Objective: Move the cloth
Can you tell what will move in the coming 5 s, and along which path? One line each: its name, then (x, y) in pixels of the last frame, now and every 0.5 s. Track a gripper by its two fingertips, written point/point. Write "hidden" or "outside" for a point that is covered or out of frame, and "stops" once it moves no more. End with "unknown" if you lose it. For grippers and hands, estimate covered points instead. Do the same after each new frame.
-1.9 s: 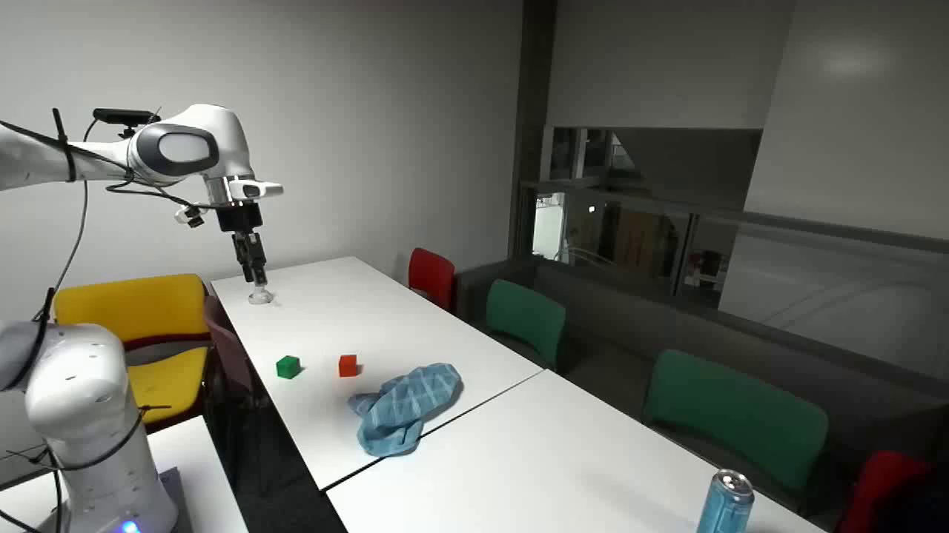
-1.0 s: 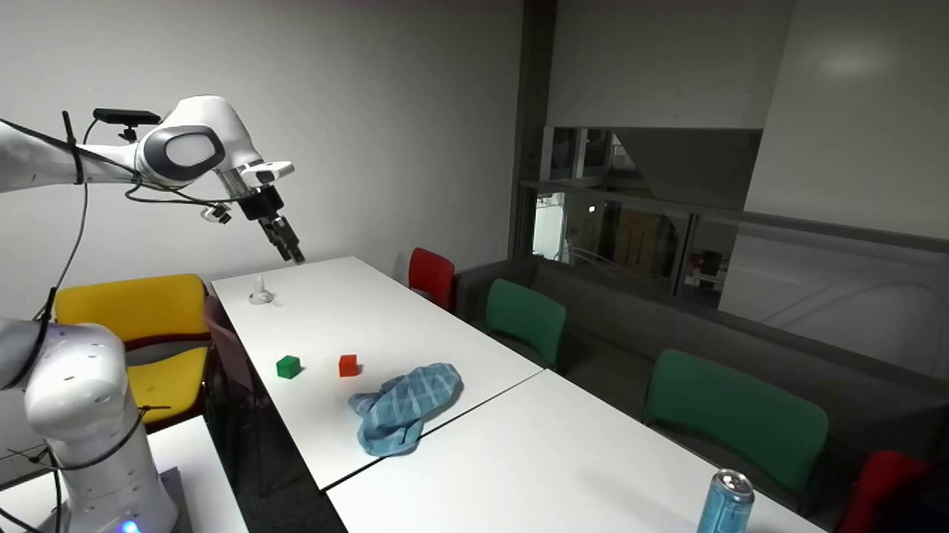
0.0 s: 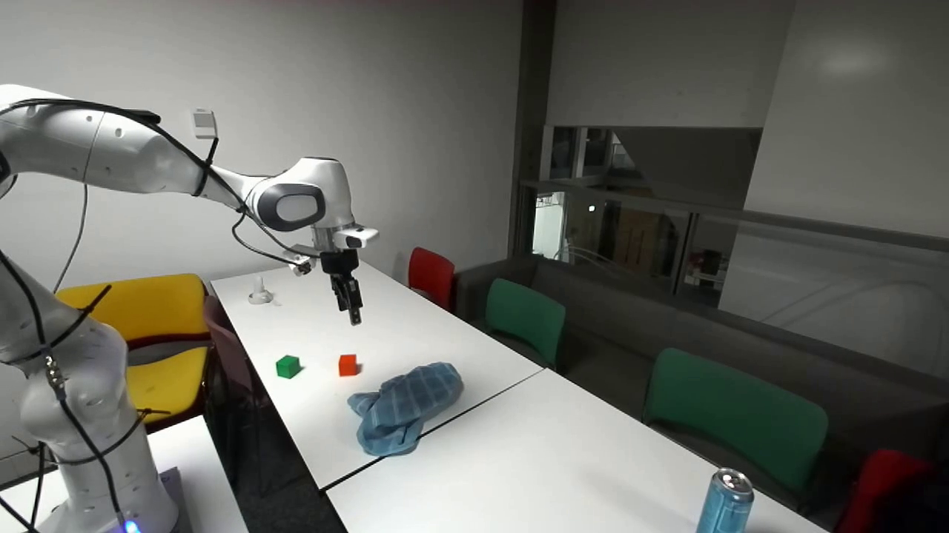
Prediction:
gripper: (358, 324)/(346, 311) (360, 331)/(345, 321) (378, 367)/(351, 356) (387, 370)/(359, 355) (391, 364)/(364, 350) (382, 370)/(357, 358) (380, 395)/(354, 385) (385, 394)/(358, 384) (381, 390)/(355, 380) (382, 402)/(357, 390) (391, 401)/(365, 390)

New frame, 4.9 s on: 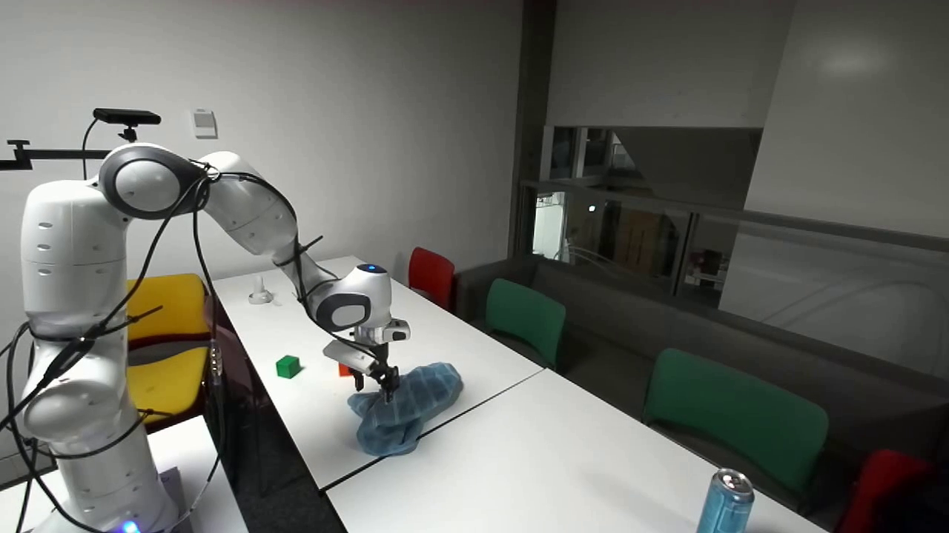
blue checked cloth: (403, 407) (403, 407) (403, 407) (402, 407) (397, 407) (383, 392) (377, 378) (374, 385) (373, 400) (376, 410) (378, 413)
gripper: (388, 402)/(362, 391) (394, 408)/(368, 397) (392, 419)/(372, 410) (387, 417)/(382, 415) (383, 398)/(382, 398) (376, 365)/(375, 365) (373, 346)/(372, 345) (372, 356)/(371, 355) (374, 371)/(373, 370) stops

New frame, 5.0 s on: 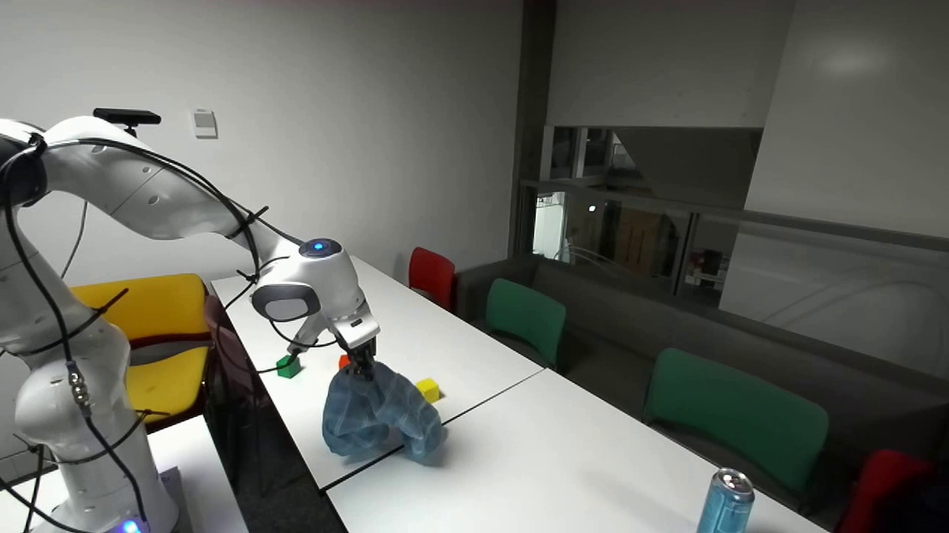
blue checked cloth: (378, 413) (387, 447) stops
gripper: (373, 379)/(374, 377) (373, 380)/(381, 364) (350, 383)/(358, 359) (349, 383)/(350, 361) (367, 385)/(367, 364) (367, 396)/(368, 375) (357, 407)/(363, 386) (344, 411)/(356, 391) (341, 417)/(357, 398) stops

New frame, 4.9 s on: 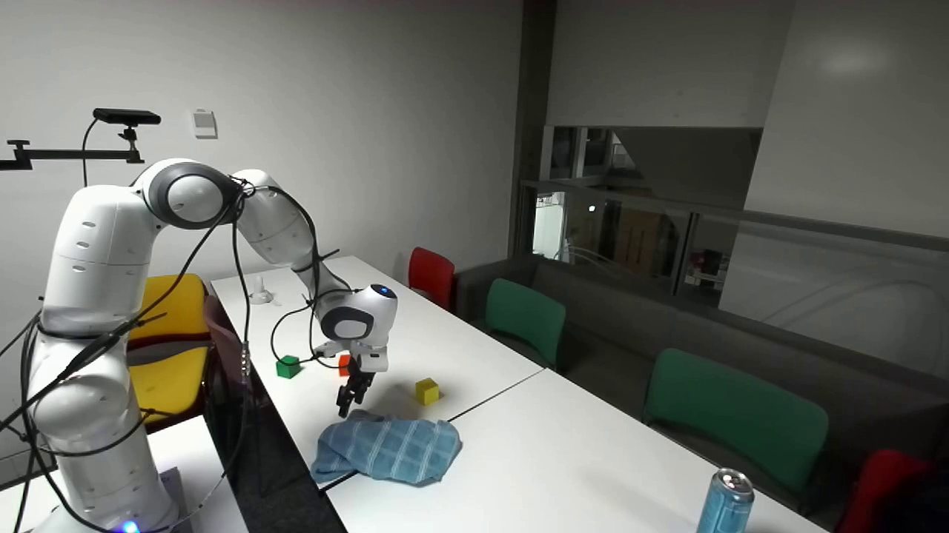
gripper: (343, 417)/(358, 403) (348, 414)/(352, 410) (350, 412)/(356, 407) (352, 416)/(368, 400) (354, 420)/(369, 405) (360, 418)/(365, 412) (360, 416)/(364, 413) (357, 421)/(370, 408) (355, 425)/(373, 408) (357, 427)/(369, 415) (362, 423)/(363, 422)

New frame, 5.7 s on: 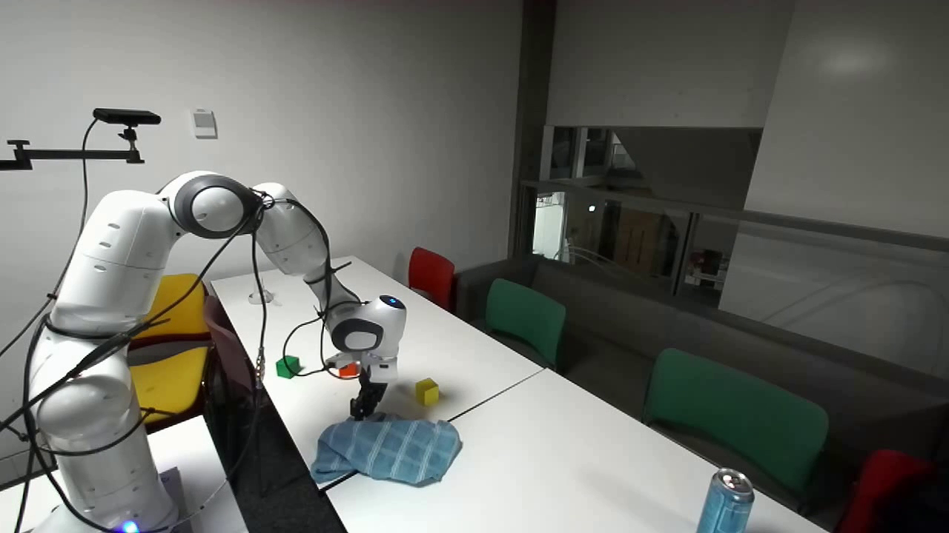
blue checked cloth: (387, 447) (385, 450) (385, 450) (385, 449) (385, 449) (381, 448) (386, 440) (390, 432) (394, 427) (399, 430) (405, 440)
gripper: (358, 427)/(368, 419) (355, 432)/(375, 416) (360, 432)/(370, 424) (365, 428)/(366, 427) (365, 416)/(366, 415) (358, 408)/(359, 407) (365, 384)/(366, 383) (384, 364)/(384, 363) (394, 355)/(394, 354) (400, 367)/(401, 366) (401, 374)/(402, 373)

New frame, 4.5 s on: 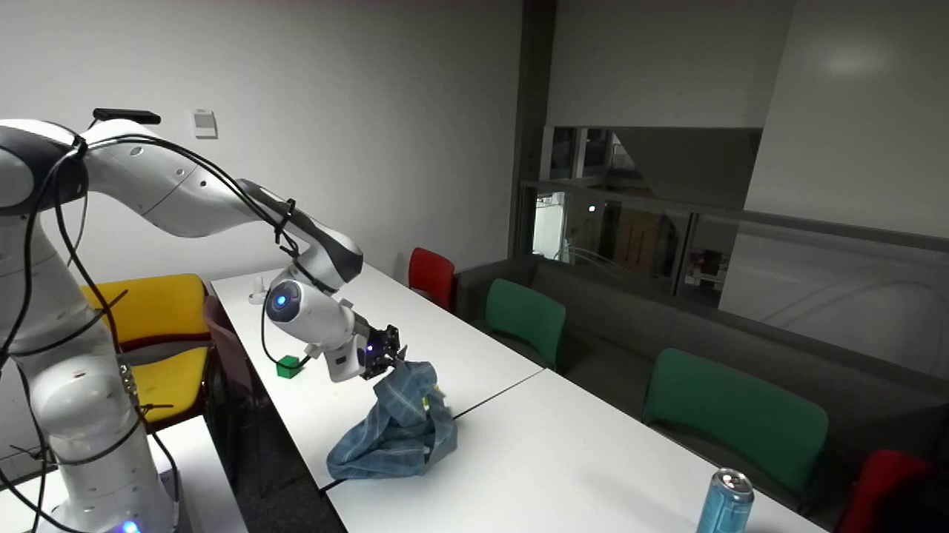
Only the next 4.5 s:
blue checked cloth: (399, 429) (405, 440) (403, 438) (403, 438) (404, 438) (407, 430) (418, 415) (424, 406) (442, 397) (456, 401)
gripper: (400, 366)/(401, 365) (401, 375)/(402, 374) (397, 371)/(398, 370) (396, 372)/(397, 371) (396, 372)/(396, 370) (407, 357)/(408, 355) (419, 342)/(419, 340) (424, 334)/(424, 333) (445, 325)/(446, 324) (464, 343)/(464, 341)

